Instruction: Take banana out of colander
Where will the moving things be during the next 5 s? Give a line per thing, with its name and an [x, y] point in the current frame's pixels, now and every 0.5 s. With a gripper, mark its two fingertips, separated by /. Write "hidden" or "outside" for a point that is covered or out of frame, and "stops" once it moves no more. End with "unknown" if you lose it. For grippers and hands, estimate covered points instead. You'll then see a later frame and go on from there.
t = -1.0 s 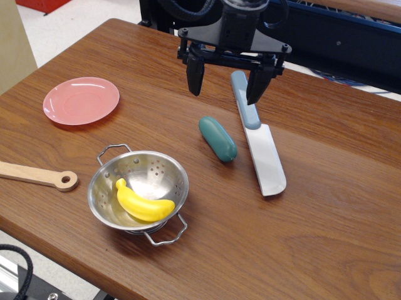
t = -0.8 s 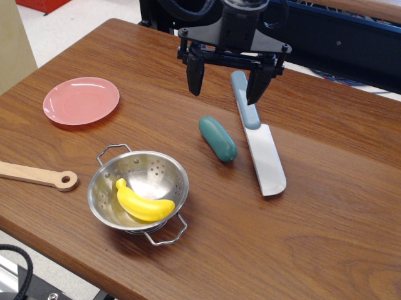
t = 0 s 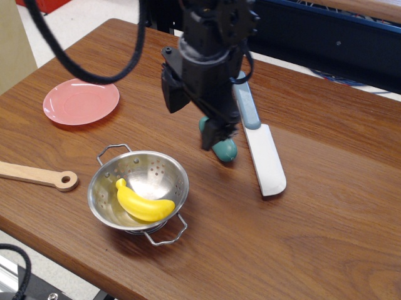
yellow toy banana: [143, 204] [143, 204] [143, 204] [143, 204] [143, 204] [144, 201] [155, 164] [170, 112] [169, 89] [171, 102] [171, 105]
black robot gripper: [172, 112]/[206, 149] [148, 127]/[144, 171] [135, 156]/[119, 201] [142, 169]/[126, 213] [148, 182]/[134, 220] [150, 194]/[142, 216] [157, 161]/[156, 179] [168, 111]/[175, 126] [167, 89]/[175, 102] [169, 101]/[176, 113] [155, 93]/[177, 111]

